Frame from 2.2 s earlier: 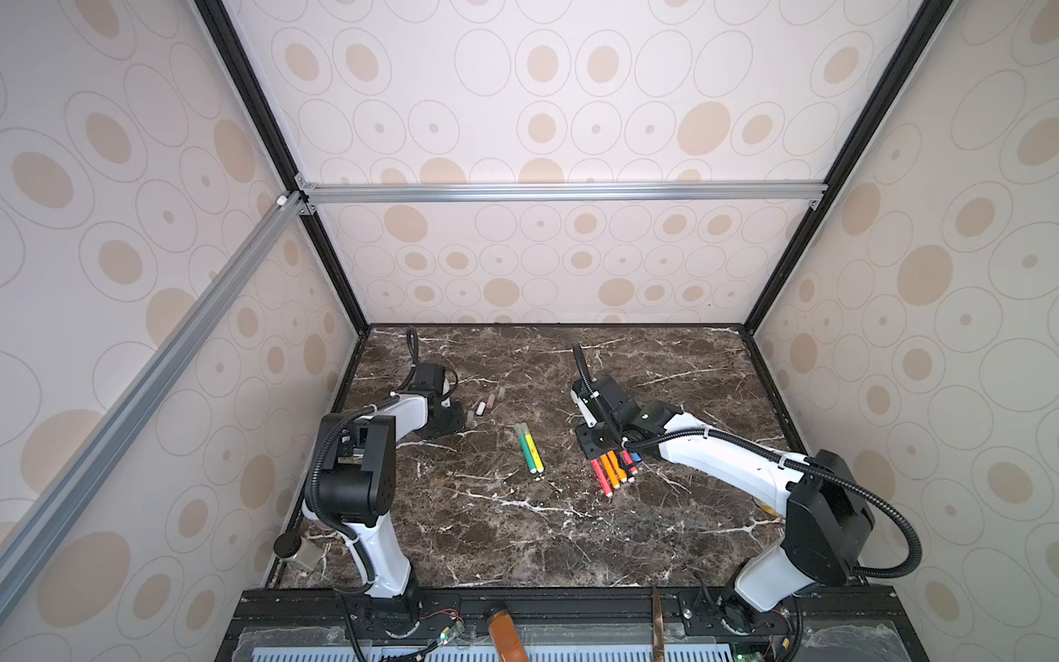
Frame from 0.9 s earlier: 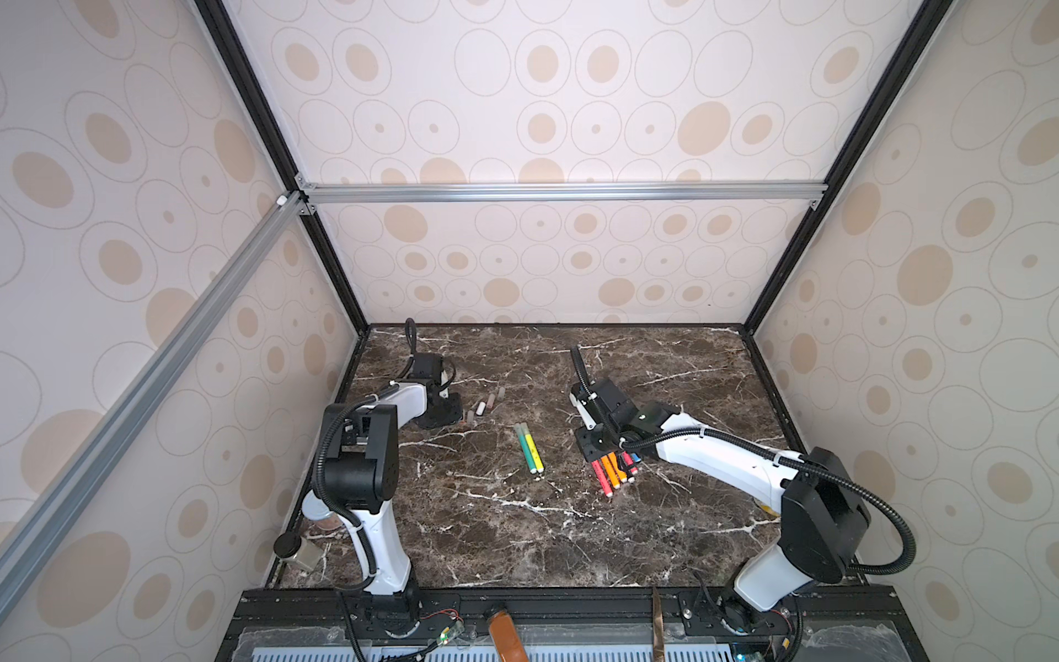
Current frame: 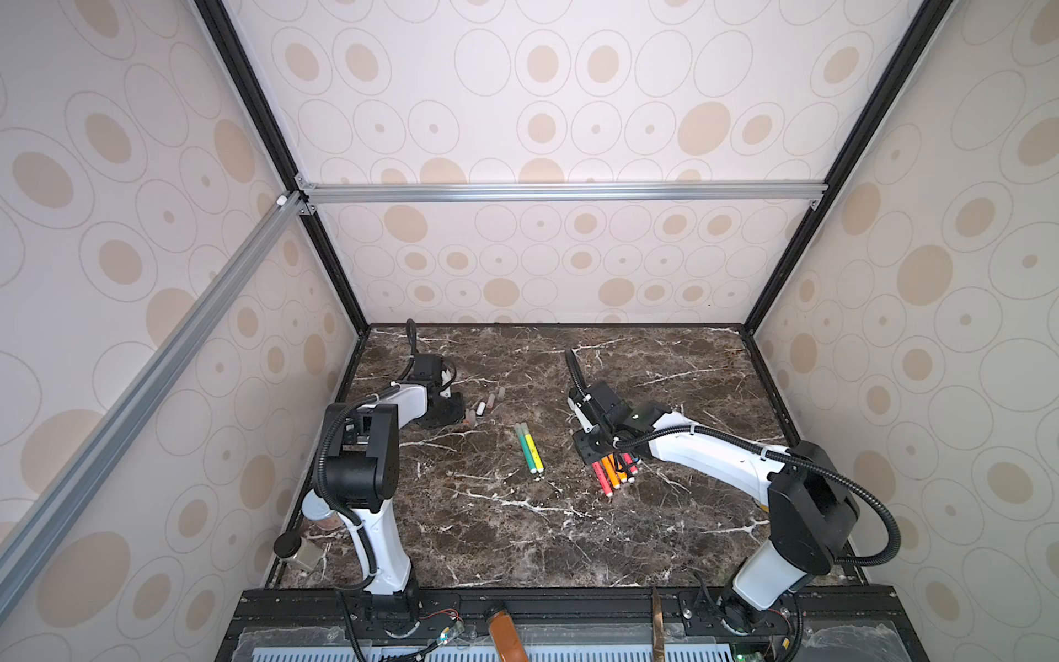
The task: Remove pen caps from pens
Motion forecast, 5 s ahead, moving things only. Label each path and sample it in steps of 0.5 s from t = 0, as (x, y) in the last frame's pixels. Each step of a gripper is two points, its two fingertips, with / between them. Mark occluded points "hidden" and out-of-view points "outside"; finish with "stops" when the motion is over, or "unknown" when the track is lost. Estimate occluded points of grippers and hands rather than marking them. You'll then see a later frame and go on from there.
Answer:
yellow pen: (533, 450) (533, 450) (533, 450) (533, 450) (534, 448) (542, 438) (550, 428) stops
translucent cap of yellow pen: (525, 429) (525, 429) (525, 429) (525, 429) (526, 427) (532, 417) (539, 408) (544, 401) stops
robot's left gripper: (455, 417)/(460, 416) (451, 417)/(461, 414) (445, 406)/(456, 404) (436, 376)/(458, 372) (439, 391)/(474, 382) (440, 388)/(473, 380) (456, 393)/(482, 386) (508, 411)/(529, 407) (528, 401)/(544, 397) (539, 394)/(549, 392) (547, 392)/(550, 391)
robot's right gripper: (579, 446)/(592, 440) (577, 446)/(590, 440) (569, 443)/(583, 436) (544, 455)/(559, 447) (531, 453)/(546, 447) (532, 455)/(544, 450) (544, 456)/(549, 454) (555, 426)/(560, 424) stops

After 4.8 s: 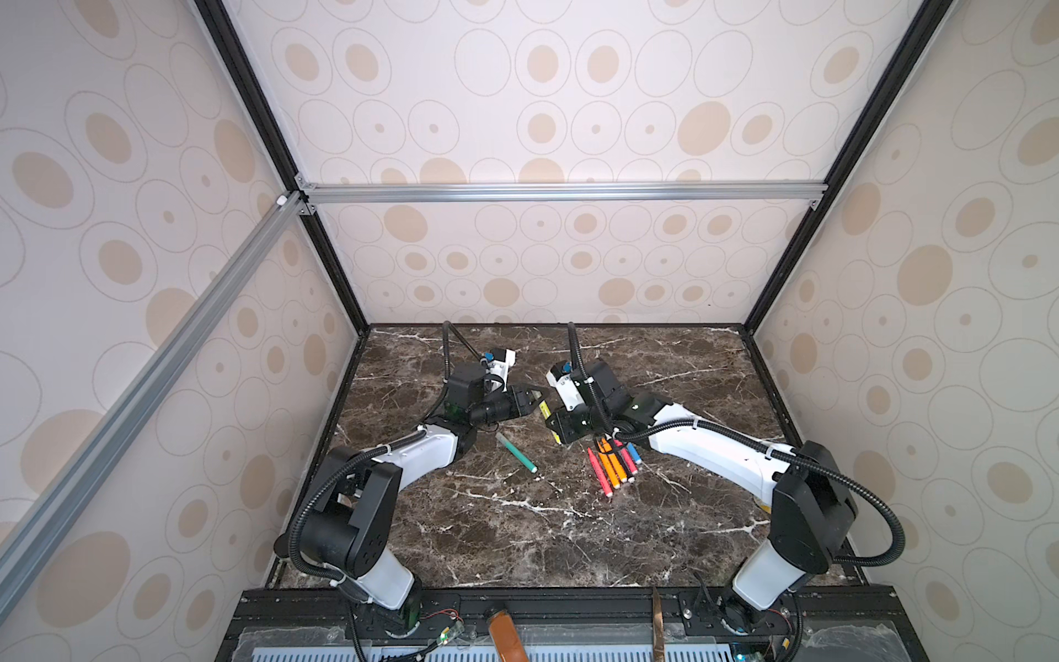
yellow pen: (553, 422) (551, 422) (550, 422) (553, 424) (556, 424) (556, 424) (556, 424) (557, 425) (563, 440) (570, 456) (578, 469)
translucent cap of yellow pen: (541, 399) (543, 399) (543, 399) (546, 401) (548, 401) (548, 401) (548, 401) (550, 402) (538, 374) (500, 367) (465, 367)
robot's left gripper: (544, 394)/(549, 393) (547, 393)/(551, 392) (550, 392)/(553, 392) (545, 396)/(557, 392) (544, 395)/(554, 392) (545, 396)/(555, 393) (555, 396)/(559, 395) (558, 396)/(561, 395) (558, 389)/(561, 388) (512, 327)/(516, 326) (456, 371)/(461, 370)
robot's right gripper: (548, 422)/(553, 421) (542, 424)/(554, 419) (540, 420)/(546, 417) (544, 424)/(549, 422) (548, 429)/(553, 427) (547, 429)/(552, 426) (547, 430)/(552, 428) (549, 431)/(555, 429) (553, 433)/(558, 431) (564, 470)/(569, 468) (574, 475)/(580, 473)

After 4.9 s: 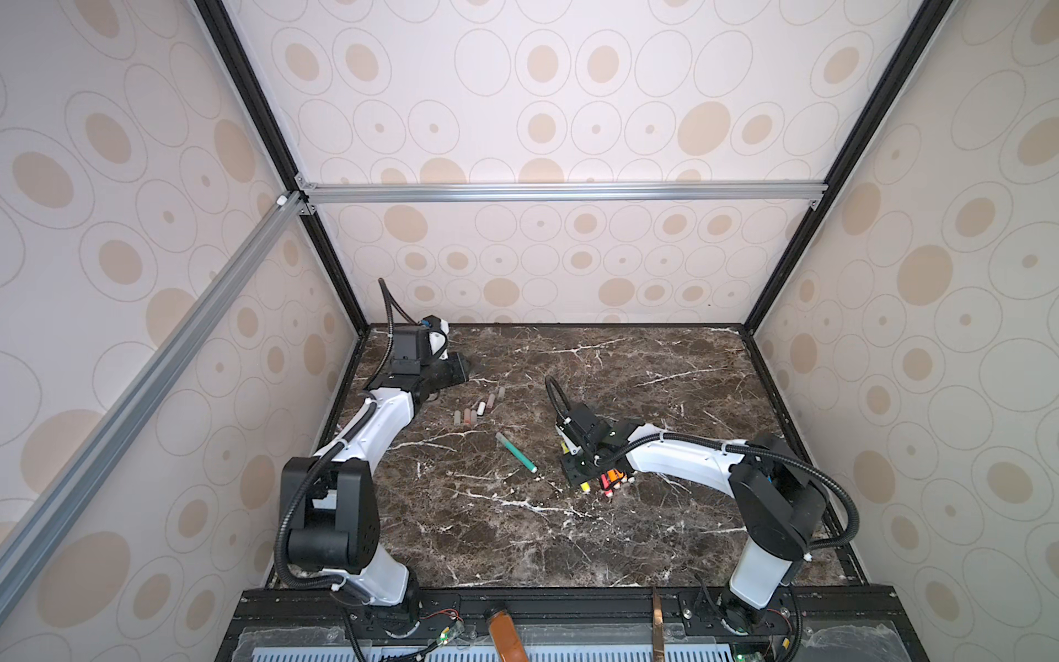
green pen: (518, 453) (518, 453) (518, 453) (518, 453) (518, 453) (518, 453) (518, 453) (518, 453) (522, 454) (536, 452) (541, 437)
translucent cap of yellow pen: (465, 367) hidden hidden hidden hidden hidden (452, 427) (452, 427) (452, 427) (452, 427) hidden
translucent cap of green pen: (501, 437) (501, 437) (501, 437) (501, 437) (501, 437) (501, 437) (501, 437) (501, 437) (506, 439) (520, 434) (525, 415)
robot's left gripper: (467, 364)/(472, 363) (442, 396)/(447, 395) (439, 416)/(445, 415) (438, 429)/(443, 428) (441, 427)/(446, 425) (443, 423)/(451, 420) (443, 418)/(451, 416) (430, 378)/(440, 375) (434, 385)/(444, 382) (460, 405)/(469, 402) (506, 412)/(518, 409)
robot's right gripper: (569, 471)/(575, 469) (586, 474)/(592, 472) (587, 473)/(596, 468) (581, 458)/(596, 451) (575, 450)/(590, 443) (542, 451)/(557, 441) (519, 463)/(534, 450) (518, 462)/(531, 450) (523, 460)/(527, 456) (541, 459)/(545, 455) (542, 442)/(547, 439)

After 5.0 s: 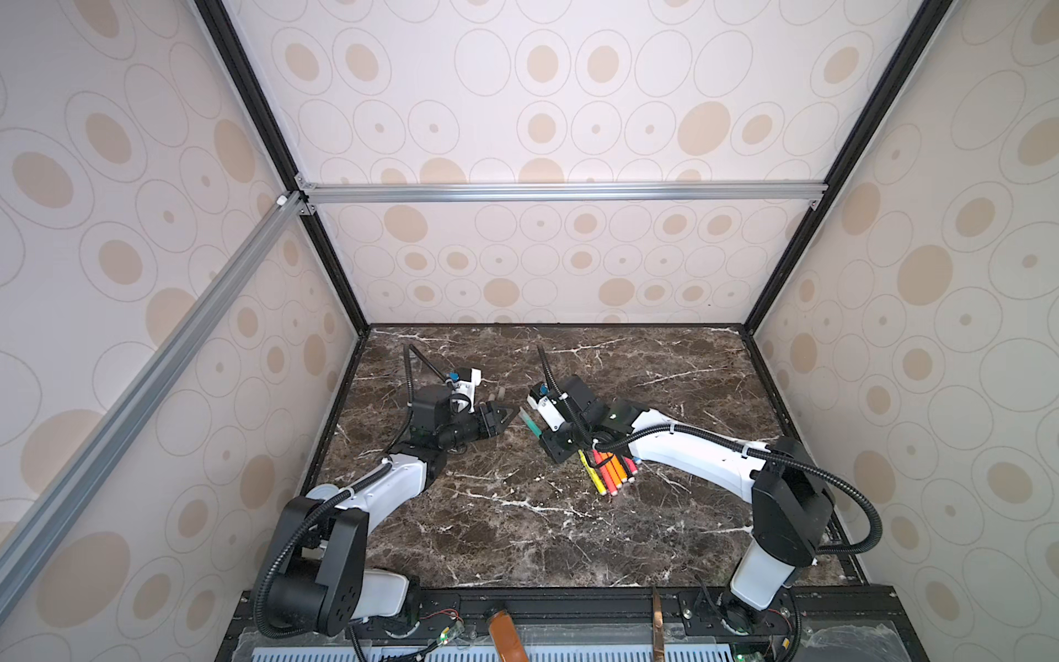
green pen: (541, 437) (540, 435) (539, 433) (538, 431) (538, 429) (539, 429) (548, 440) (558, 455) (567, 465) (576, 475) (581, 477)
translucent cap of green pen: (525, 415) (526, 413) (526, 411) (526, 409) (527, 409) (528, 409) (526, 388) (523, 362) hidden hidden hidden
robot's left gripper: (506, 412)/(518, 409) (522, 411)/(532, 408) (524, 406)/(530, 404) (527, 401)/(531, 400) (529, 400)/(532, 399) (532, 403)/(535, 402) (532, 402)/(535, 401) (532, 360)/(536, 359) (506, 343)/(510, 342) (452, 400)/(457, 398) (441, 416)/(447, 414)
robot's right gripper: (542, 442)/(547, 439) (538, 433)/(542, 430) (537, 436)/(541, 433) (533, 438)/(544, 430) (527, 435)/(540, 427) (524, 426)/(532, 422) (527, 426)/(532, 423) (547, 456)/(552, 453) (557, 468)/(562, 466) (567, 475)/(572, 473) (575, 471)/(584, 466)

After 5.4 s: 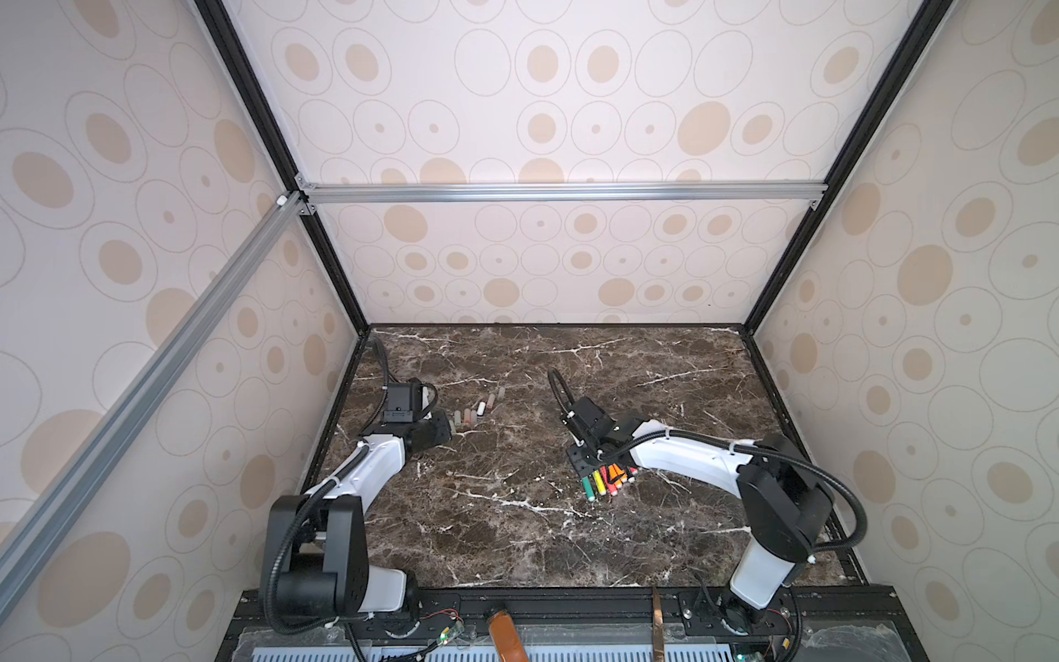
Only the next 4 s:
robot's left gripper: (439, 430)/(444, 428) (439, 445)/(445, 443) (441, 434)/(446, 433) (442, 429)/(448, 427) (435, 430)/(448, 425) (387, 390)/(430, 376) (368, 461)/(411, 443) (375, 435)/(419, 422) (392, 421)/(434, 416)
robot's right gripper: (579, 457)/(589, 452) (580, 440)/(590, 434) (581, 443)/(591, 437) (580, 444)/(591, 438) (579, 446)/(592, 439) (587, 425)/(627, 407) (667, 443)/(712, 437) (679, 422)/(722, 424) (678, 411)/(721, 414)

